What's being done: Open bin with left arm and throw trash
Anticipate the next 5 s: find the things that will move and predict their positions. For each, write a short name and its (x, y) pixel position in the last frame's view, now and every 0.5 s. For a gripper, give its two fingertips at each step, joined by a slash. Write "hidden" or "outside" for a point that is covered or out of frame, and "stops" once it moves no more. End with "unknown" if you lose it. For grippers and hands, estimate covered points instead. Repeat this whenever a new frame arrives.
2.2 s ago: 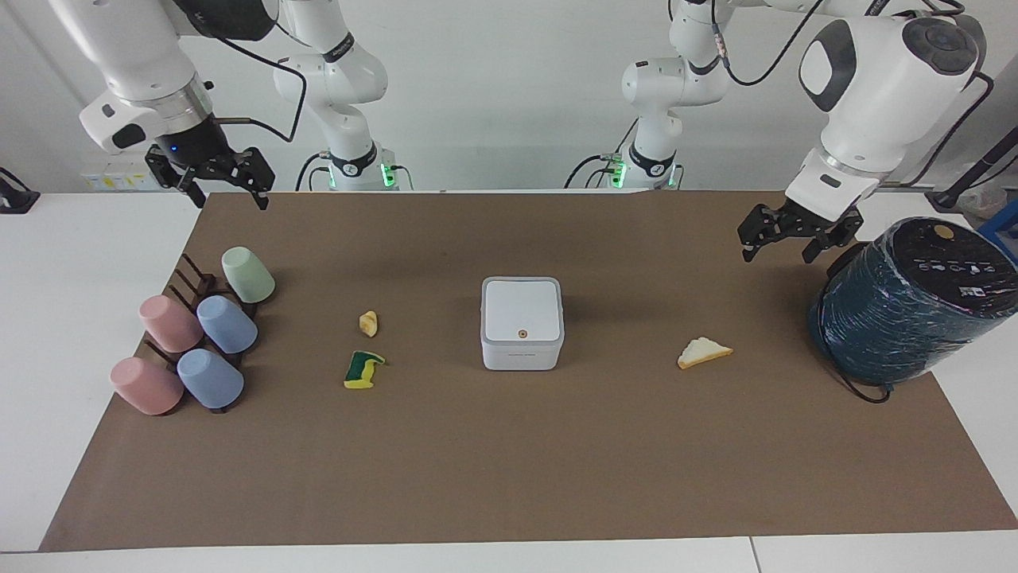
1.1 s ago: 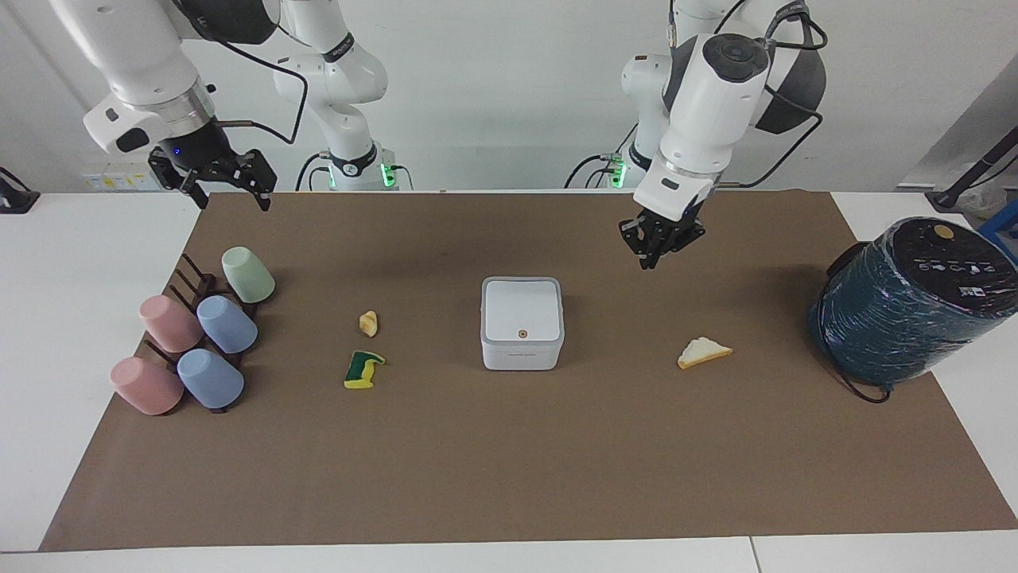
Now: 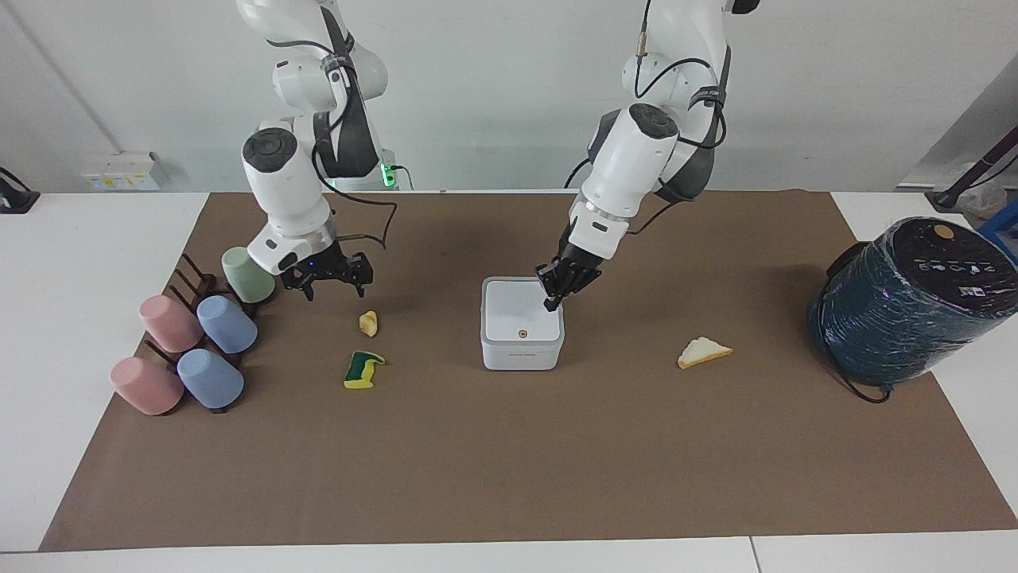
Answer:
small yellowish food scrap: (367, 323) (367, 323) (367, 323) (367, 323) (366, 324) (363, 306) (373, 285) (441, 296) (504, 309) (509, 312) (502, 319)
robot's left gripper: (549, 309)/(550, 309) (529, 319)/(530, 319) (523, 317)/(523, 317) (519, 318)/(520, 318) (526, 313)/(526, 313) (602, 300)/(603, 299) (673, 316)/(683, 315) (683, 333)/(730, 333) (681, 343)/(726, 345) (681, 349)/(725, 351) (687, 348)/(732, 359)
robot's right gripper: (311, 296)/(358, 293) (333, 318)/(376, 315) (336, 319)/(377, 316) (354, 319)/(378, 318) (366, 320)/(368, 320) (363, 299)/(364, 299) (373, 276)/(375, 276) (445, 285)/(446, 285) (509, 304)/(510, 304) (513, 305)/(527, 306) (502, 302)/(537, 304)

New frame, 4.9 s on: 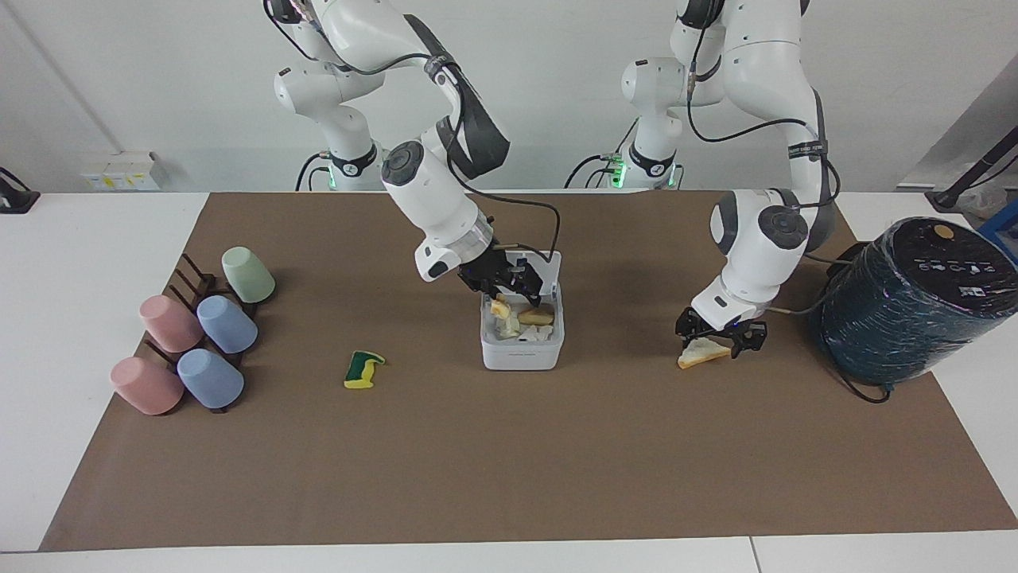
small yellowish food scrap: (499, 309) (500, 330) stops
green and yellow sponge piece: (363, 371) (363, 371) (363, 371) (363, 371) (363, 371) (361, 371) (358, 370) (355, 364) (352, 349) (406, 328) (472, 310)
bread wedge: (703, 352) (701, 352) (702, 350) (705, 347) (711, 345) (659, 330) (581, 309) (537, 306) (516, 321) stops
robot's left gripper: (688, 348)/(733, 357) (680, 345)/(723, 358) (693, 351)/(715, 357) (700, 353)/(700, 353) (709, 350)/(709, 350) (651, 333)/(651, 333) (565, 314)/(565, 314) (529, 309)/(529, 309) (507, 304)/(540, 307) (539, 309)/(573, 309) (664, 298)/(699, 296)
robot's right gripper: (502, 302)/(536, 304) (513, 298)/(554, 298) (487, 313)/(532, 310) (390, 343)/(438, 347) (340, 360)/(387, 362) (338, 369)/(383, 371) (346, 372)/(377, 373) (352, 364)/(354, 364) (354, 350)/(356, 350) (407, 332)/(409, 332) (472, 311)/(474, 312)

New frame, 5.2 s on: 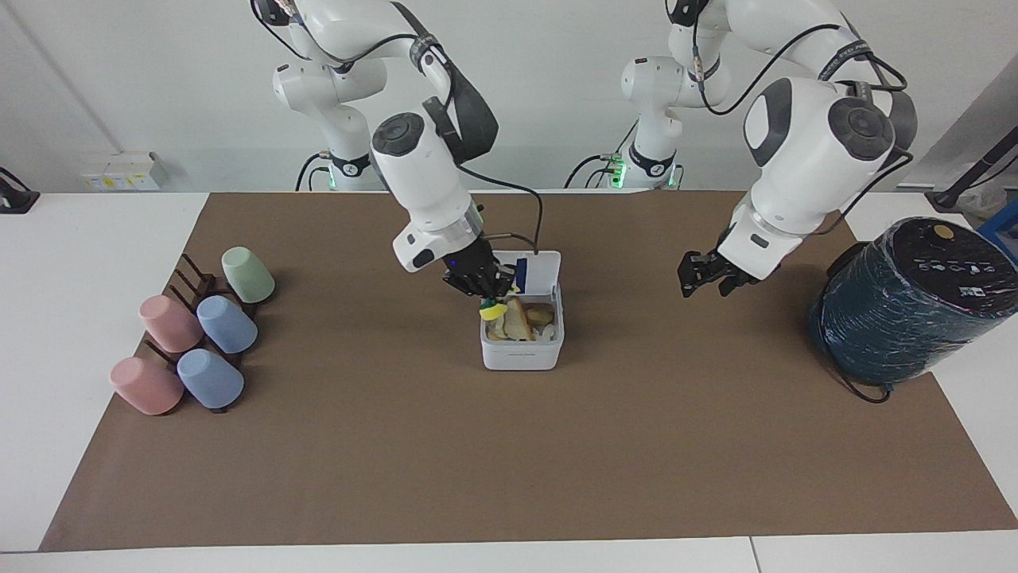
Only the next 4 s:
green and yellow sponge piece: (493, 304) (515, 318) (529, 329) stops
robot's left gripper: (690, 293)/(725, 292) (739, 272)/(778, 272) (743, 249)/(793, 251) (742, 256)/(798, 258) stops
robot's right gripper: (497, 307)/(500, 307) (512, 317)/(522, 318) (500, 315)/(533, 318) (464, 306)/(510, 309) (328, 303)/(379, 309) (241, 261)/(296, 267) (212, 213)/(269, 218) (219, 203)/(276, 207) (213, 197)/(272, 200)

